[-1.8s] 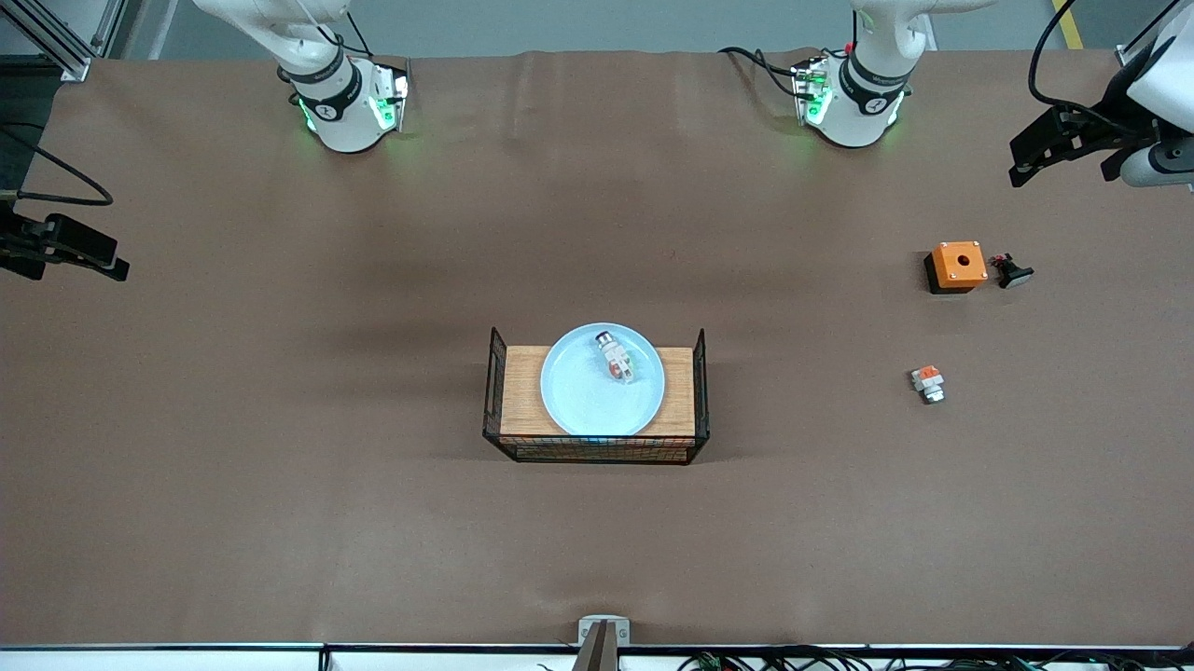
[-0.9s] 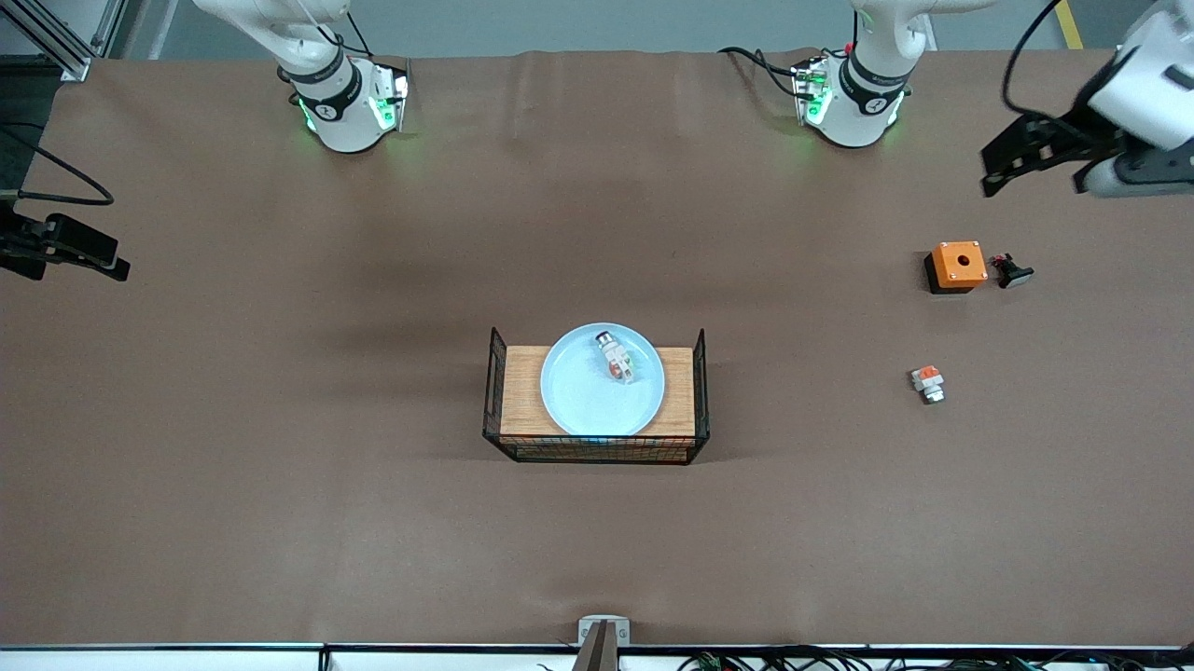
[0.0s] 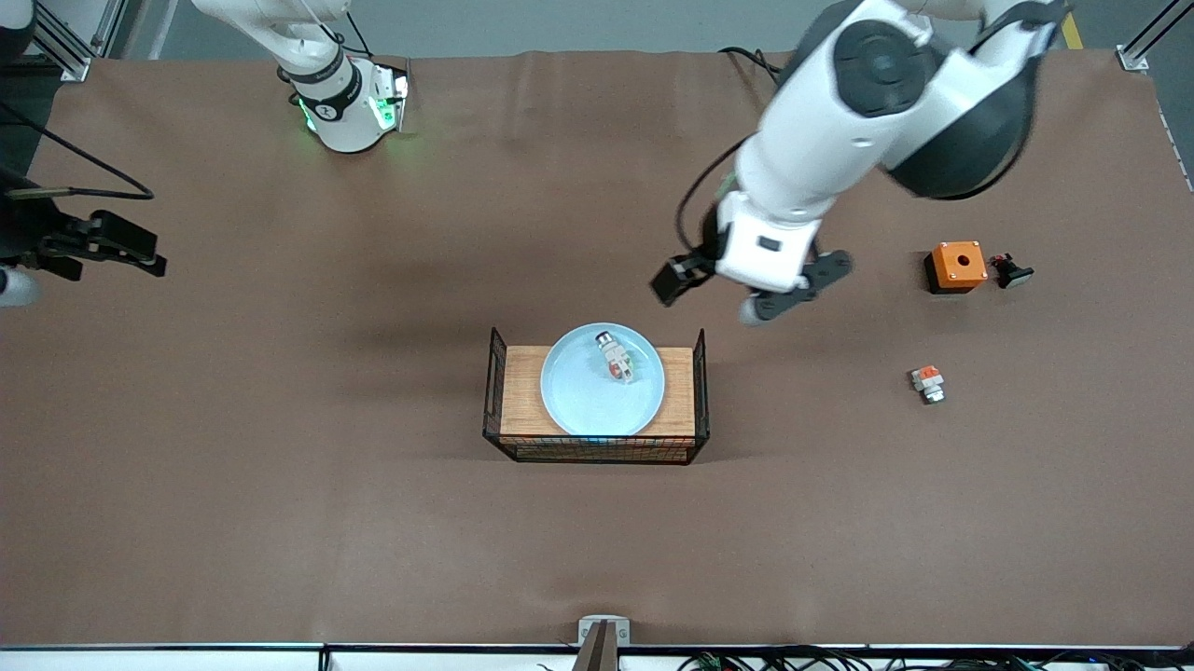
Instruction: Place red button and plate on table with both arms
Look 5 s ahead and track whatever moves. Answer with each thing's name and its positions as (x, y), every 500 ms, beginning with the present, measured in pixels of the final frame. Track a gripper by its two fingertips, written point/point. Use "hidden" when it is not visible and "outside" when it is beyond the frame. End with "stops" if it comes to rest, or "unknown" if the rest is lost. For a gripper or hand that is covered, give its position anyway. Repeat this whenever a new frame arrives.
red and white push button: (614, 356) (614, 356) (614, 356) (612, 358) (604, 350) (685, 341) (832, 340) (922, 364) (953, 378) (975, 376) (979, 376)
robot's left gripper: (664, 299)/(719, 269) (607, 349)/(652, 320) (605, 370)/(646, 343) (602, 381)/(638, 357) (599, 366)/(615, 356) (664, 362)/(682, 350) (847, 355)/(868, 343) (933, 388)/(952, 379) (950, 398)/(967, 391) (999, 393)/(1017, 388) (980, 390)/(997, 386)
robot's right gripper: (87, 273)/(164, 269) (174, 260)/(248, 248) (262, 240)/(336, 243) (370, 226)/(433, 253) (448, 255)/(491, 299) (467, 257)/(507, 302) (526, 263)/(555, 309) (562, 279)/(576, 329) (574, 305)/(585, 354) (584, 315)/(594, 355) (588, 319)/(596, 349)

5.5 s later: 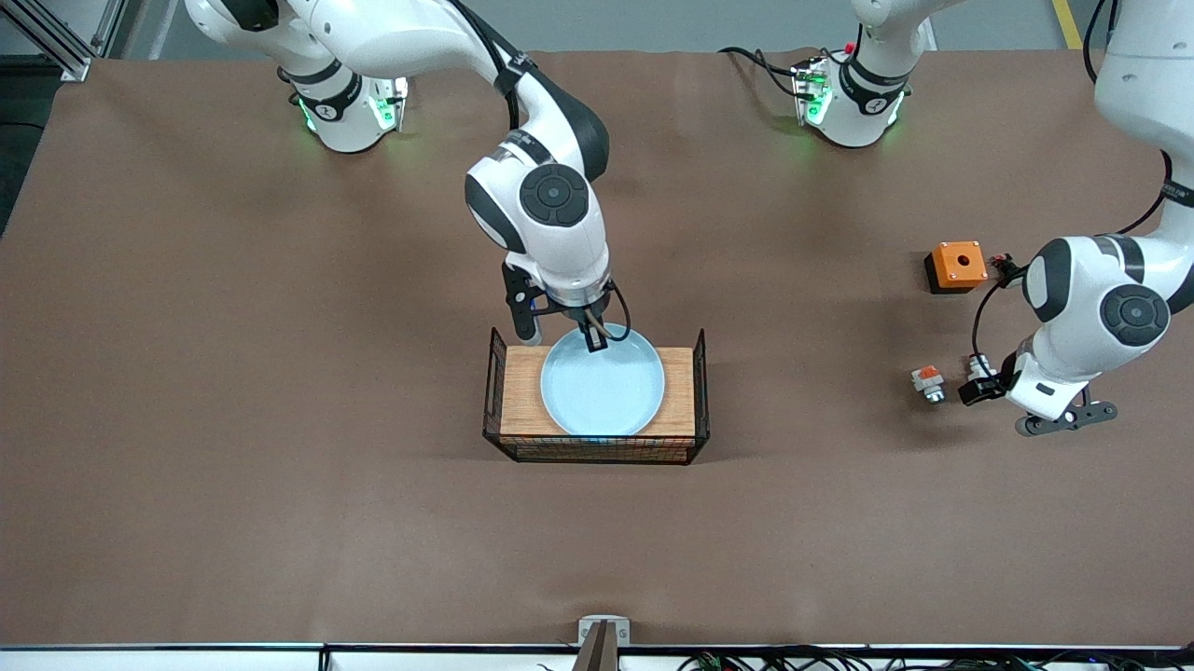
light blue plate: (603, 382) (607, 383) (615, 384) (613, 378) (603, 357) (547, 315) (406, 308) (283, 330) (250, 357) (260, 371) (270, 383)
robot's left gripper: (971, 400)/(1016, 389) (1012, 379)/(1080, 366) (1086, 305)/(1165, 288) (1106, 242)/(1190, 225) (1075, 220)/(1158, 208) (1069, 206)/(1152, 195) (1063, 205)/(1145, 195) (1047, 204)/(1130, 196) (1040, 205)/(1122, 198) (1019, 209)/(1101, 203) (1017, 211)/(1099, 206)
robot's right gripper: (590, 323)/(596, 343) (594, 327)/(597, 336) (598, 332)/(599, 334) (599, 331)/(600, 332) (581, 303)/(581, 304) (516, 253)/(517, 254) (342, 268)/(344, 269) (191, 314)/(194, 315) (181, 352)/(183, 352) (199, 373)/(201, 373) (217, 386)/(218, 386)

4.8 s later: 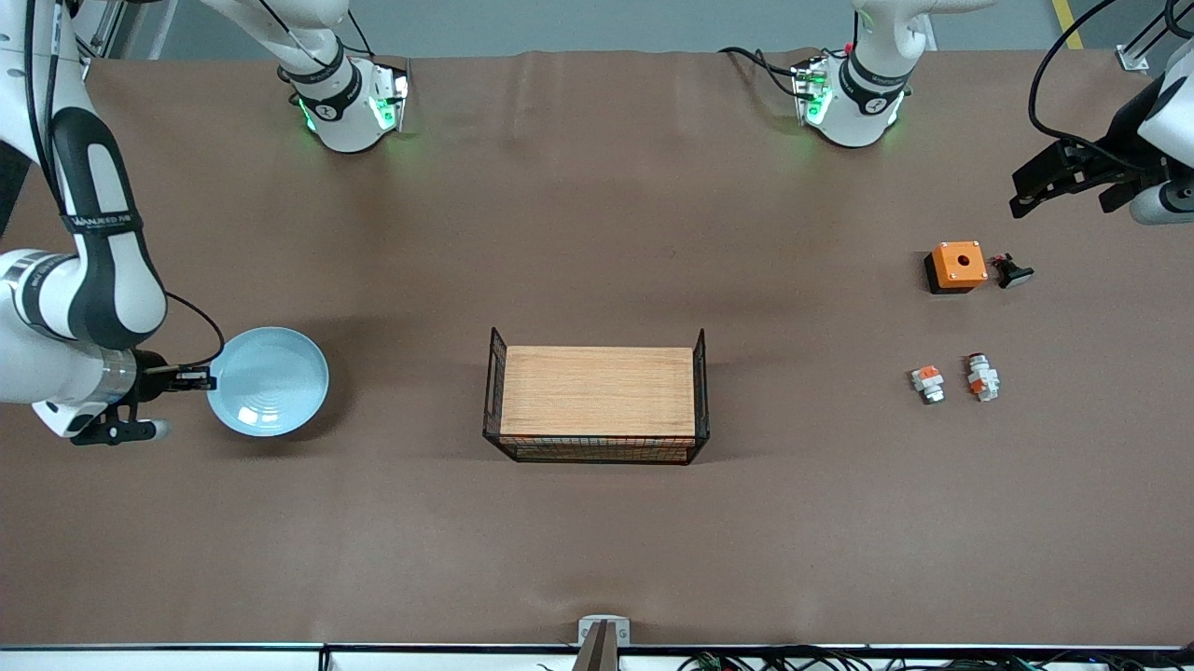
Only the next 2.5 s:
light blue plate: (267, 380) (277, 389) (288, 398) stops
robot's right gripper: (210, 384)/(211, 383) (233, 395)/(234, 395) (236, 406)/(239, 406) (216, 411)/(249, 406) (183, 397)/(238, 397) (149, 355)/(213, 357)

